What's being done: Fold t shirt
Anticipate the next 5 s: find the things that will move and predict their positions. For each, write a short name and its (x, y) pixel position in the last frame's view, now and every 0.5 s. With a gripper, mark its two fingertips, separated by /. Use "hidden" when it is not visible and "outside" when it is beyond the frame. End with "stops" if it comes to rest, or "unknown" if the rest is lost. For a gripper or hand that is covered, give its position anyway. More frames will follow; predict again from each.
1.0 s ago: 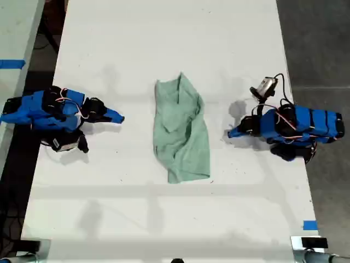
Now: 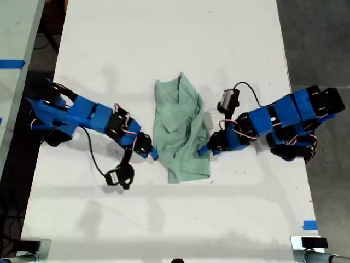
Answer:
green t-shirt: (181, 130) (183, 129) (182, 130) (180, 132) (177, 134) (176, 133) (177, 121) (177, 118) stops
robot's left gripper: (153, 155)/(157, 156) (173, 172)/(184, 171) (174, 170)/(184, 167) (175, 172)/(186, 170) (173, 172)/(174, 172) (176, 156)/(176, 156) (165, 100)/(171, 96) (142, 85)/(142, 85) (123, 122)/(123, 122) (120, 130)/(123, 129) (120, 130)/(123, 129)
robot's right gripper: (212, 152)/(203, 150) (210, 157)/(199, 156) (207, 158)/(206, 158) (200, 161)/(199, 161) (199, 163)/(197, 163) (189, 158)/(188, 158) (202, 92)/(194, 87) (238, 94)/(238, 93) (237, 146)/(236, 145) stops

